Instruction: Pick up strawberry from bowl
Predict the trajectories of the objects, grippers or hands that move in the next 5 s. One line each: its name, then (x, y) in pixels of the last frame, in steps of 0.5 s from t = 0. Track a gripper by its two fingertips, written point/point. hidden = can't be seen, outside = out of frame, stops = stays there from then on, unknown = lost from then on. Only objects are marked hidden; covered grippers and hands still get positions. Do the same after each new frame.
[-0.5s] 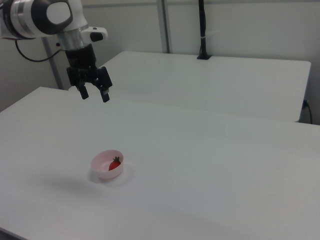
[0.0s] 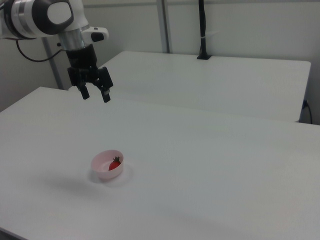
red strawberry: (114, 166) (114, 166) (114, 166) (114, 166) (114, 165) (113, 165) (112, 165) (110, 163) (107, 156) (124, 158) (165, 170)
gripper: (108, 101)/(89, 99) (108, 102)/(89, 100) (113, 114)/(93, 113) (115, 140)/(100, 138) (119, 160)/(106, 157) (119, 164)/(106, 160) (119, 167)/(107, 163) (119, 168)/(110, 165) (116, 160)/(109, 158) (127, 144)/(119, 142) (177, 168)/(168, 167)

